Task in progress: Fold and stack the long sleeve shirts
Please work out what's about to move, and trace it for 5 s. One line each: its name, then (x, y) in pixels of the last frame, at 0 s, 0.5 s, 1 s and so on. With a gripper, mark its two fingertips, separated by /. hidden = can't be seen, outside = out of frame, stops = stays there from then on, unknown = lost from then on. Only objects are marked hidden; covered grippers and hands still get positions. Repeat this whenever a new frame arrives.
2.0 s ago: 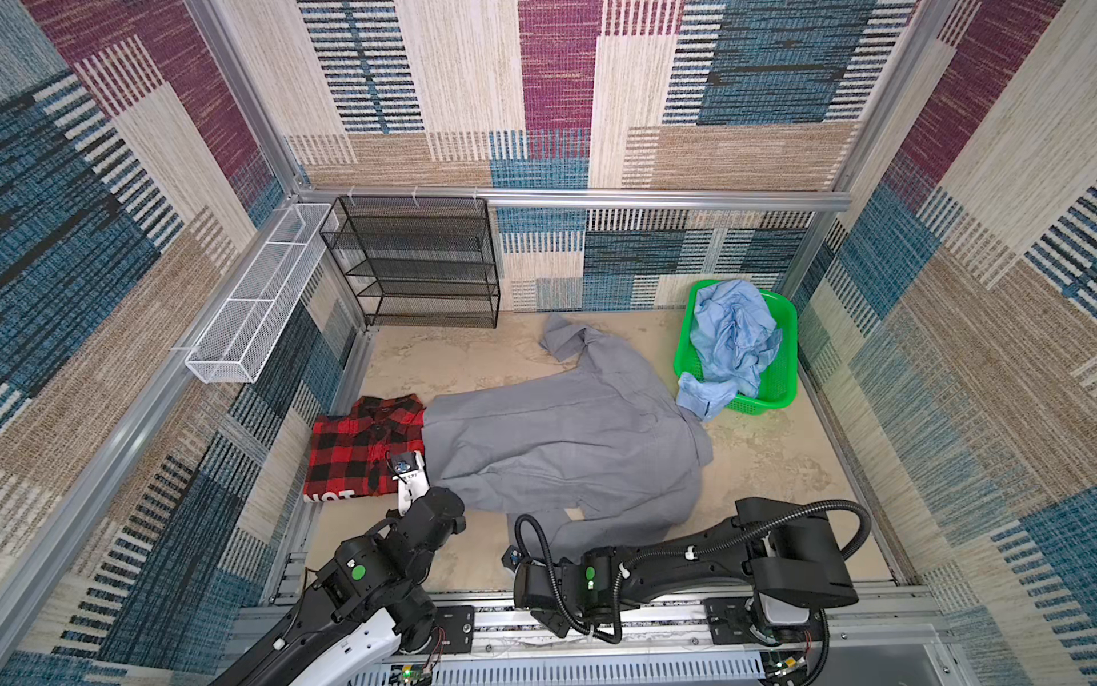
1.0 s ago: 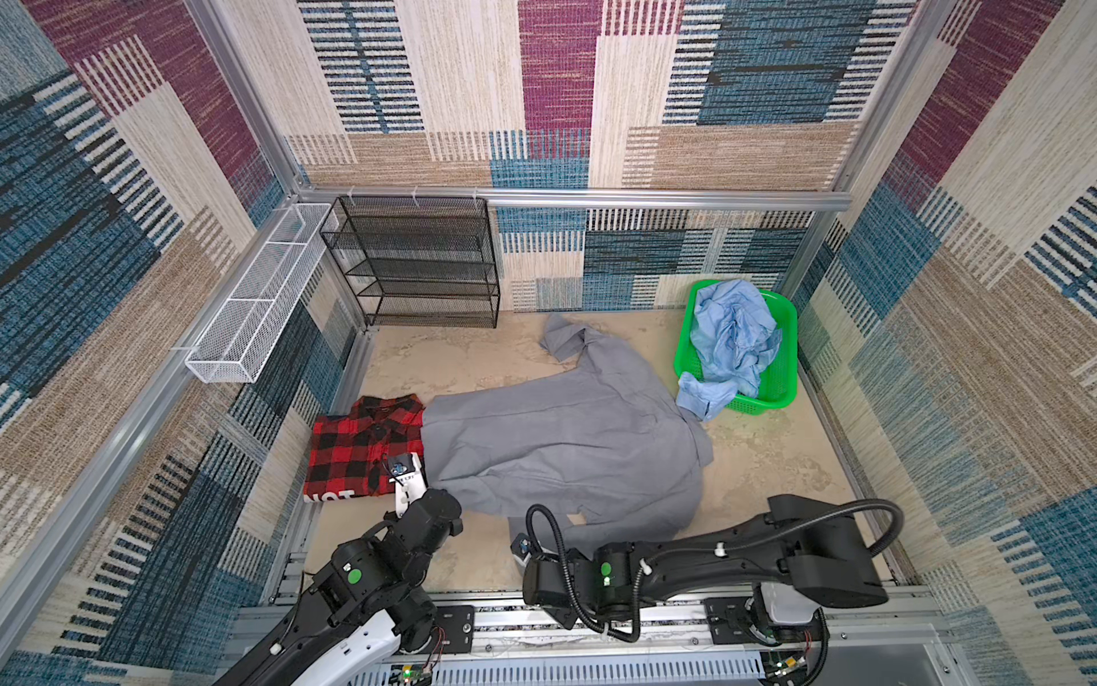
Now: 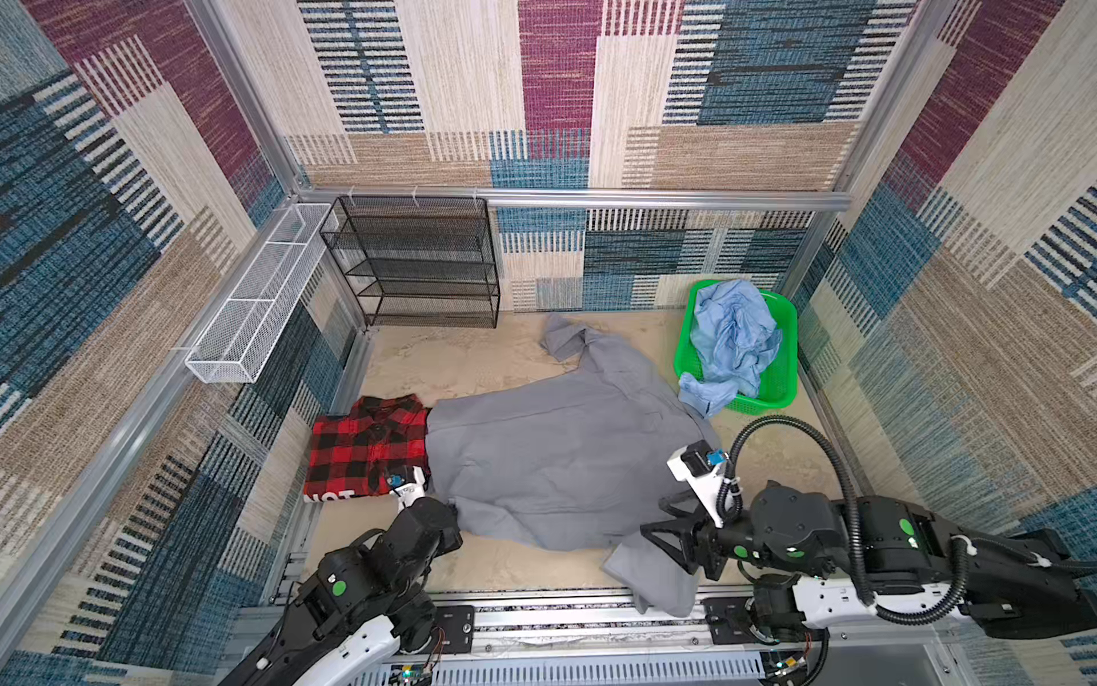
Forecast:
gray long sleeve shirt: (576, 456) (574, 470) (574, 470) (574, 470) (574, 470) (579, 462) (590, 445) (595, 435) stops
green plastic basket: (739, 348) (739, 348) (739, 348) (740, 348) (754, 346) (764, 345) stops
robot's left gripper: (443, 514)/(455, 509) (424, 479)/(456, 469) (463, 470)/(496, 464) (473, 473)/(502, 465) (475, 464)/(501, 457) (482, 448)/(506, 443) (500, 412)/(523, 408) (484, 394)/(516, 385) (451, 482)/(483, 464) (445, 498)/(473, 480) (456, 478)/(467, 470)
robot's right gripper: (640, 529)/(657, 505) (621, 490)/(657, 469) (621, 435)/(653, 432) (631, 363)/(661, 371) (666, 372)/(695, 385) (637, 418)/(664, 429) (651, 414)/(679, 429) (618, 407)/(655, 411) (616, 497)/(653, 490) (620, 550)/(661, 538) (622, 611)/(662, 590)

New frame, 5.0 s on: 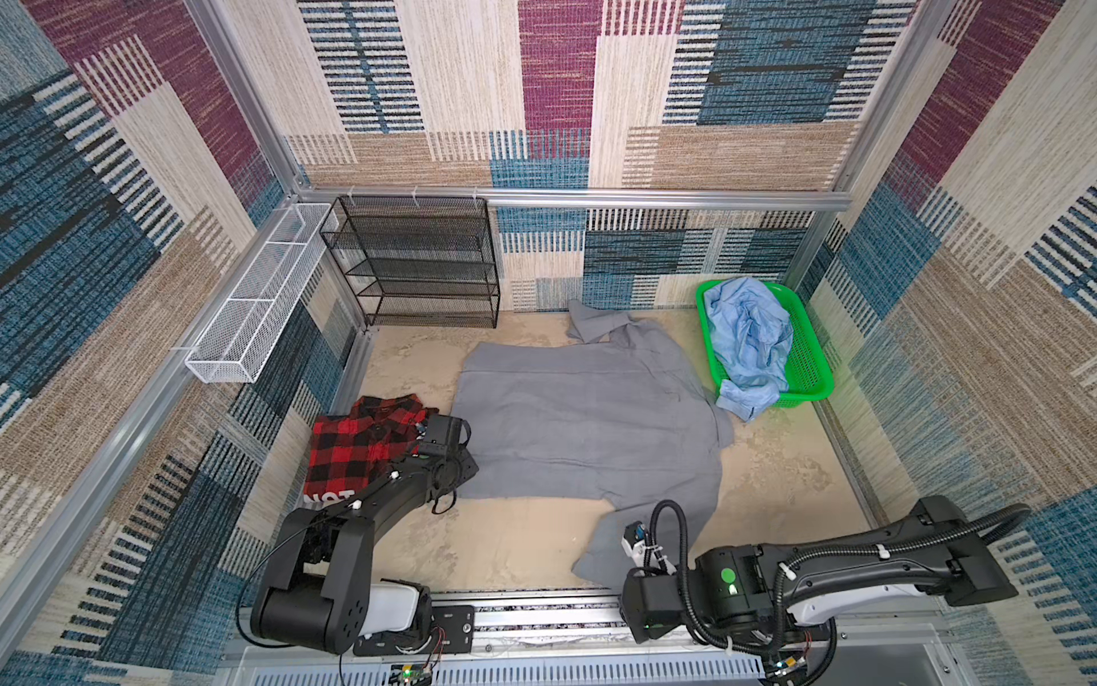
robot's left gripper: (456, 478)/(467, 470) (465, 483)/(466, 482) (463, 488)/(464, 487) (462, 488)/(464, 487) (463, 488)/(465, 487) (461, 483)/(463, 482) (456, 486)/(458, 485) (458, 489)/(460, 488) (461, 497)/(462, 496) (462, 489)/(464, 488) (445, 480)/(466, 464)
robot's right gripper: (622, 611)/(662, 590) (636, 632)/(671, 620) (635, 623)/(658, 617) (649, 575)/(672, 575) (654, 559)/(664, 559) (667, 541)/(668, 541) (694, 491)/(696, 491) (692, 465)/(693, 465) (680, 446)/(682, 446) (669, 417)/(670, 417) (664, 405)/(665, 404)

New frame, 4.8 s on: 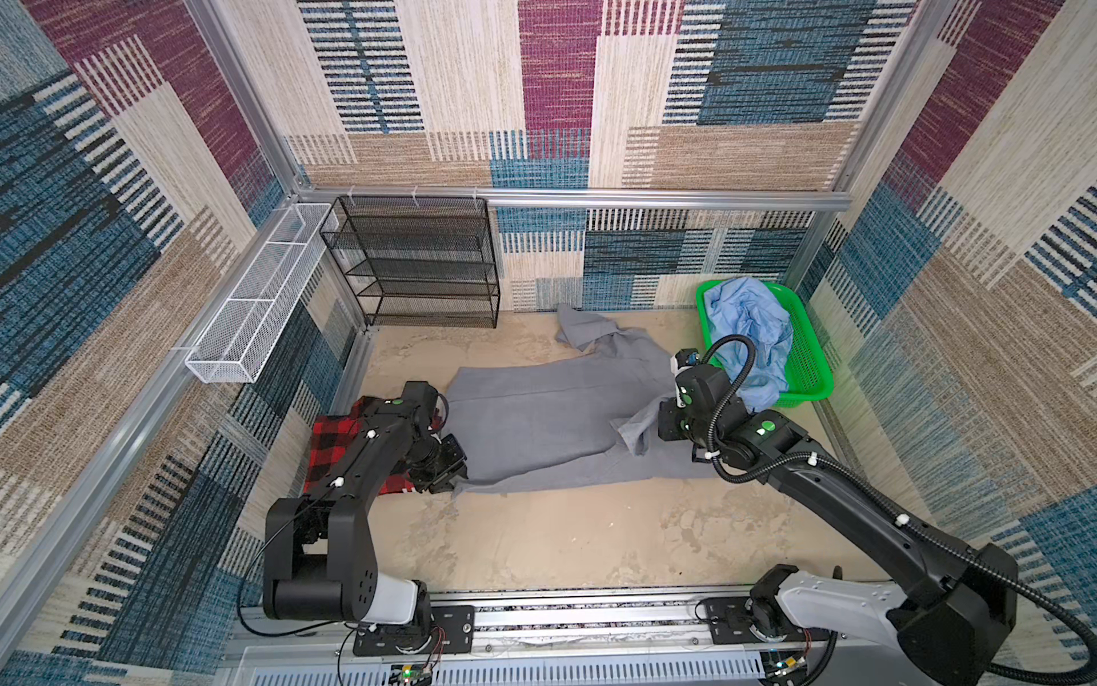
robot's left gripper: (454, 488)/(468, 477) (431, 475)/(455, 455) (438, 468)/(462, 447) (449, 468)/(472, 449) (456, 464)/(478, 445) (458, 464)/(479, 444) (459, 463)/(481, 443) (458, 464)/(483, 441) (455, 459)/(483, 435) (445, 451)/(475, 427) (421, 451)/(456, 427)
robot's right gripper: (666, 408)/(667, 408) (663, 401)/(664, 401) (638, 386)/(658, 386) (633, 389)/(657, 390) (643, 390)/(663, 394) (647, 384)/(650, 385) (642, 390)/(657, 392) (656, 375)/(657, 375) (658, 371)/(659, 371) (605, 410)/(606, 410) (575, 379)/(576, 379)

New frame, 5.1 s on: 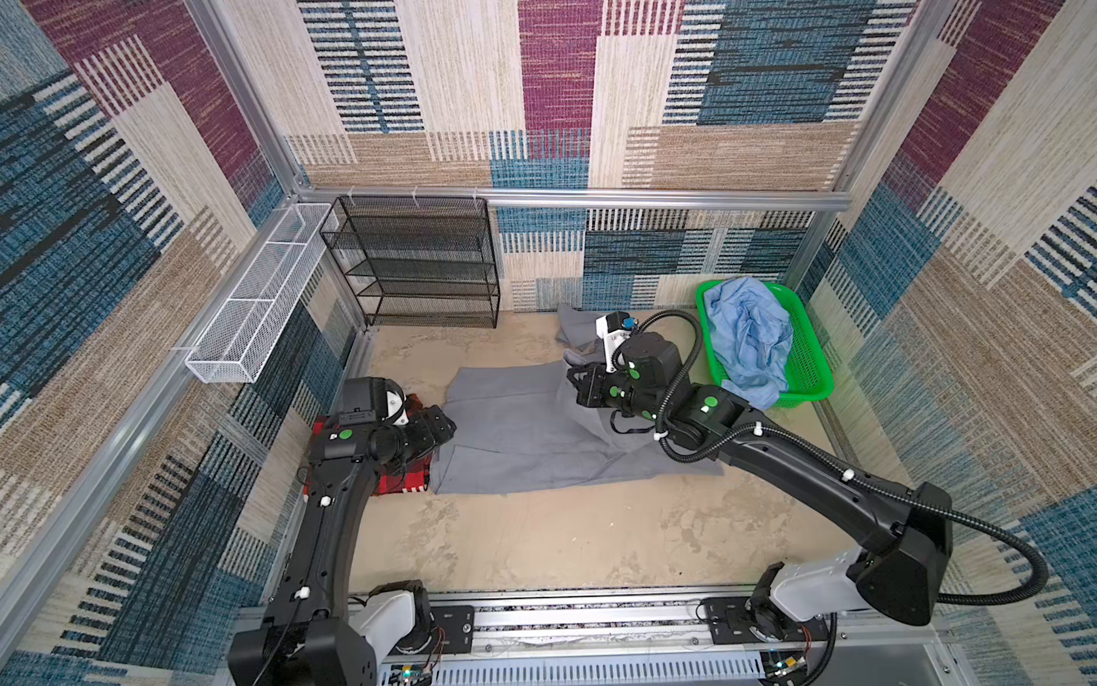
gray long sleeve shirt: (584, 417) (583, 417) (582, 417) (581, 417) (580, 417) (579, 417) (579, 417) (579, 417) (580, 417) (581, 425) (573, 444)
robot's left gripper: (419, 451)/(454, 426) (399, 452)/(436, 425) (388, 454)/(426, 426) (386, 454)/(425, 426) (386, 455)/(424, 426) (386, 455)/(423, 427) (387, 455)/(423, 427) (438, 452)/(474, 431) (473, 471)/(507, 451) (467, 494)/(501, 474) (453, 518)/(490, 492)
robot's right gripper: (568, 374)/(569, 374) (524, 392)/(524, 392) (500, 402)/(501, 402) (479, 407)/(480, 407) (458, 423)/(477, 424) (457, 437)/(471, 436) (463, 483)/(475, 480) (615, 434)/(635, 436) (650, 452)/(670, 458) (665, 481)/(686, 489) (666, 461)/(690, 472)

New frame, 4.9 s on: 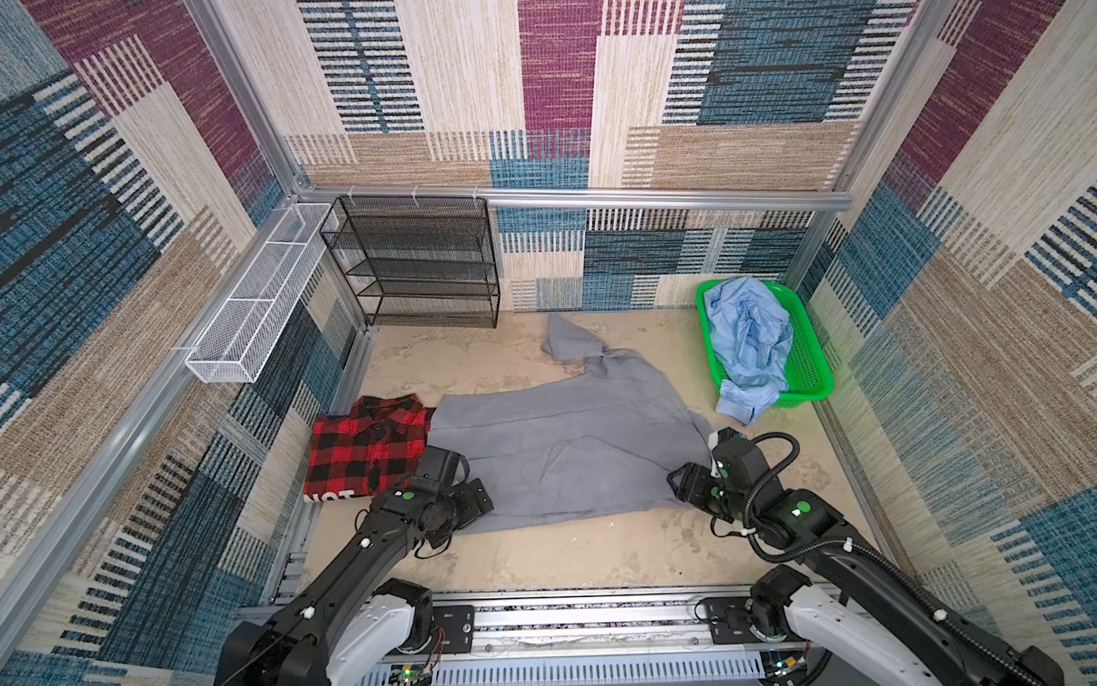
robot's left gripper: (455, 526)/(490, 502) (426, 437)/(468, 414) (401, 438)/(443, 415) (401, 440)/(439, 414) (401, 441)/(439, 415) (399, 434)/(435, 408) (402, 417)/(434, 392) (419, 414)/(451, 393) (421, 416)/(456, 393) (420, 410)/(455, 386) (427, 401)/(462, 380)
robot's right gripper: (669, 478)/(692, 489) (598, 376)/(626, 376) (544, 343)/(568, 337) (563, 352)/(573, 349) (571, 357)/(572, 357) (594, 283)/(594, 283) (605, 315)/(606, 314) (619, 348)/(619, 348) (632, 383)/(633, 383) (646, 412)/(647, 412) (651, 422)/(651, 422)

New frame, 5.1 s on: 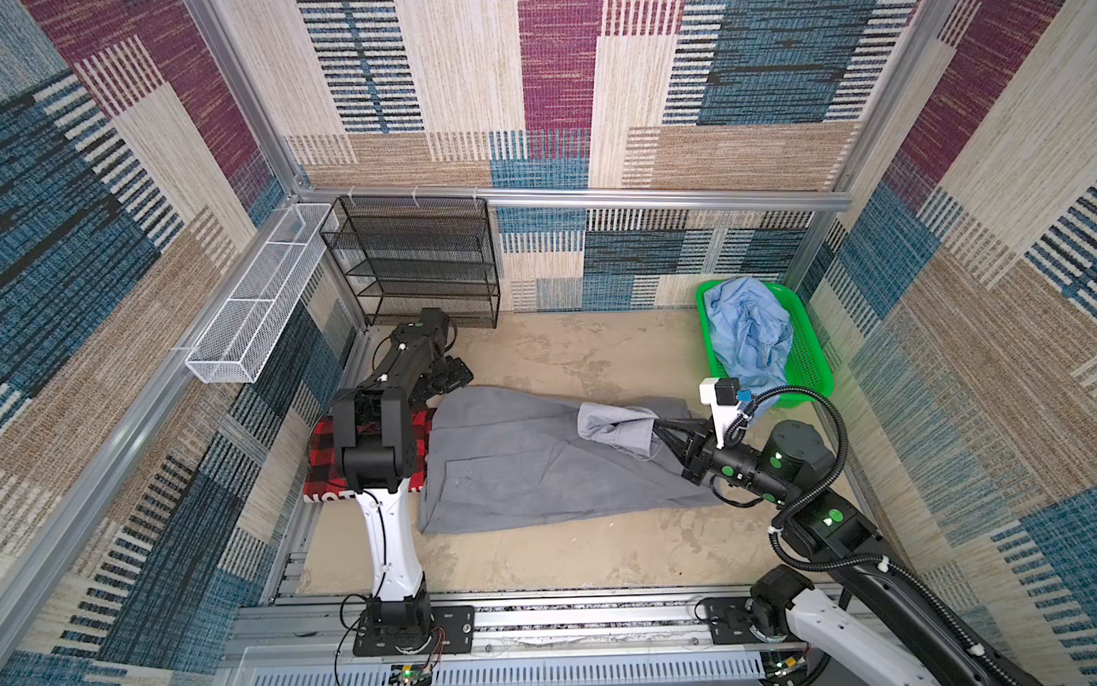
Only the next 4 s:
robot's left gripper: (428, 406)/(462, 385) (442, 410)/(465, 398) (450, 404)/(455, 402) (443, 395)/(445, 395) (424, 437)/(438, 430) (404, 454)/(429, 433) (433, 459)/(459, 441) (440, 479)/(466, 461) (435, 467)/(462, 450)
robot's right gripper: (651, 423)/(651, 422) (649, 426)/(649, 425) (647, 427)/(648, 427) (653, 419)/(653, 418) (661, 421)/(662, 421) (666, 440)/(666, 439) (663, 452)/(664, 452) (672, 475)/(673, 475) (700, 482)/(701, 482)

